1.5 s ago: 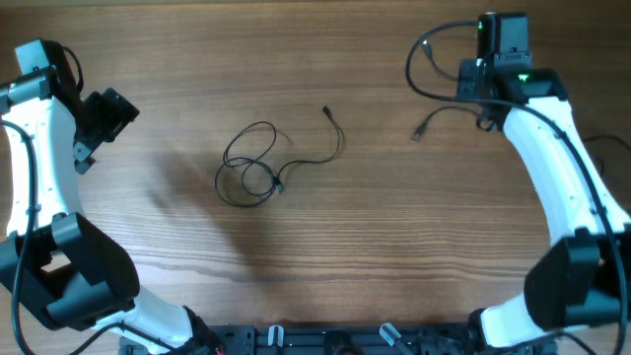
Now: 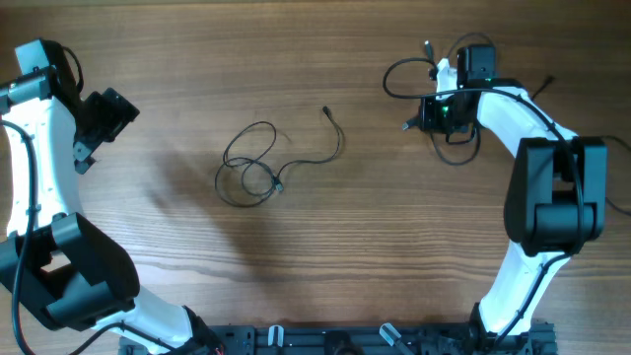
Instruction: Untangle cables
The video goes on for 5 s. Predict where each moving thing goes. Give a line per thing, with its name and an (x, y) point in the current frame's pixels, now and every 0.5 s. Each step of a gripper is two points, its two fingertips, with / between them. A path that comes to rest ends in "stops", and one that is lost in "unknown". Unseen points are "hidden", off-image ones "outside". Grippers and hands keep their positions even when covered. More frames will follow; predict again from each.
thin black cable: (270, 166) (270, 166) (270, 166) (270, 166) (270, 166) (270, 166) (270, 166) (270, 166) (270, 166) (273, 164) (261, 145)
thick black cable: (457, 89) (467, 85) (477, 82) (487, 79) stops
black USB cable: (580, 144) (590, 137) (599, 131) (609, 124) stops
robot's right gripper: (416, 122)/(421, 122) (429, 111)/(434, 111) (519, 116)/(523, 118) (501, 104)/(507, 108) (445, 63)/(456, 64) (359, 118)/(393, 119) (301, 139)/(304, 139) (246, 159)/(266, 167) (243, 156)/(254, 170) (252, 160)/(252, 161) (242, 156)/(243, 156)

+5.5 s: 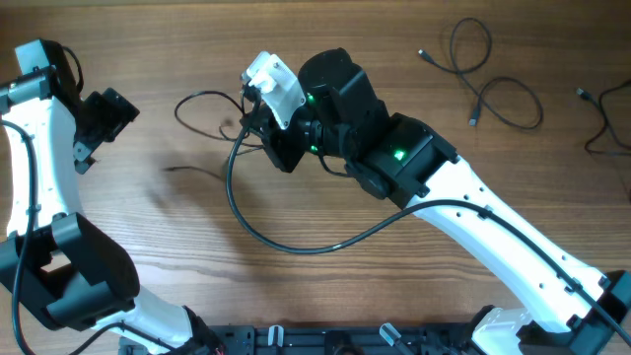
thin black cable: (252, 132) (260, 123) (315, 84) (315, 85) (314, 86) (319, 98) (323, 95) (408, 79) (513, 61) (564, 64) (555, 114)
robot's left gripper: (96, 158)/(132, 121) (138, 138)/(167, 101) (228, 123)/(246, 106) (284, 100)/(285, 99) (300, 101)/(303, 99) (292, 86)/(292, 86) (243, 110)/(274, 101) (205, 128)/(251, 107) stops
robot's right gripper: (244, 122)/(244, 121) (253, 109)/(254, 109) (302, 69)/(302, 69) (300, 63)/(300, 63) (300, 62)/(300, 62) (300, 80)/(300, 80) (309, 68)/(309, 68) (369, 12)/(369, 12) outside (585, 14)/(585, 14) (576, 101)/(576, 101)

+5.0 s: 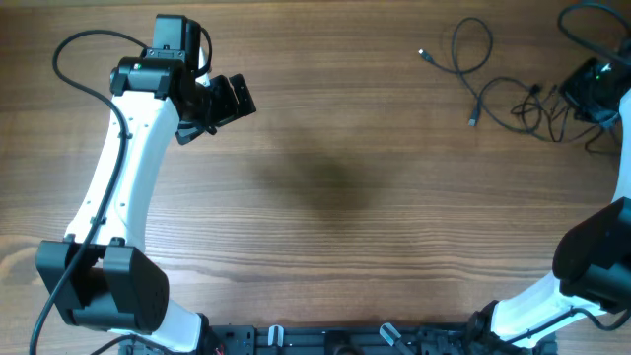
thin black cable: (555, 114) (557, 125) (558, 136) (561, 142) stops
robot's left gripper: (206, 127)/(251, 107) (206, 127)/(251, 107) (206, 127)/(251, 107) (206, 127)/(251, 107) (206, 127)/(251, 107) (206, 127)/(251, 107) (206, 127)/(251, 107) (206, 127)/(251, 107) (200, 121)/(247, 100) (163, 115)/(216, 92) (193, 136)/(235, 123)
robot's right gripper: (576, 101)/(576, 101) (583, 157)/(598, 179) (543, 156)/(569, 198) (488, 127)/(525, 155) (456, 124)/(494, 144) (459, 105)/(497, 125) (460, 102)/(498, 121) stops

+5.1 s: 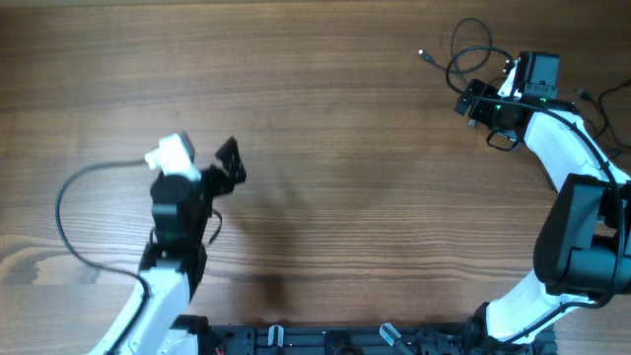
robot's left gripper: (192, 152)/(232, 139) (189, 209)/(228, 194) (167, 191)/(215, 186) stops
robot's right gripper: (460, 100)/(498, 119) (460, 100)/(498, 119) (460, 100)/(498, 119) (460, 100)/(498, 119) (460, 100)/(498, 119) (460, 100)/(498, 119) (468, 87)/(507, 107) (502, 48)/(549, 69) (464, 86)/(513, 98) (448, 117)/(494, 123) (445, 126)/(495, 119)

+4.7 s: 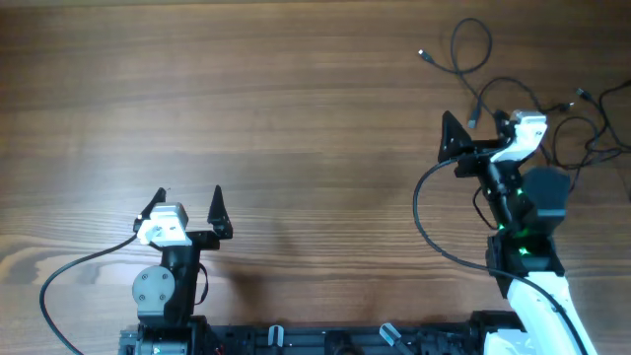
robot's right gripper: (448, 113)/(495, 111) (444, 135)/(495, 127) (441, 154)/(491, 145) (437, 175)/(484, 167) (438, 188)/(490, 177) (441, 187)/(495, 177) (446, 184)/(500, 178) stops

